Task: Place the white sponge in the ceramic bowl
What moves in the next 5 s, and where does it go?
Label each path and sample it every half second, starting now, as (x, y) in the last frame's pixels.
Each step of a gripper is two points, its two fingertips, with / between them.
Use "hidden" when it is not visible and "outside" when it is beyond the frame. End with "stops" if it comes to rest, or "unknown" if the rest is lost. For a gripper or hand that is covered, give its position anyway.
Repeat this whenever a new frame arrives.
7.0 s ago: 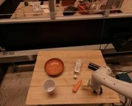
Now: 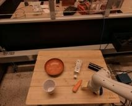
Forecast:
robot's right gripper: (96, 96)/(82, 90) (96, 96)/(82, 90) (96, 96)/(82, 90) (96, 96)/(82, 90) (96, 96)/(82, 90) (96, 96)/(82, 90) (96, 96)/(82, 90) (96, 97)/(82, 91) (96, 97)/(82, 92) stops

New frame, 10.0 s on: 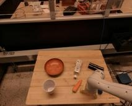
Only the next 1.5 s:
robot's right gripper: (96, 98)/(81, 93) (96, 98)/(81, 93) (99, 95)/(83, 90) (109, 90)/(92, 85)

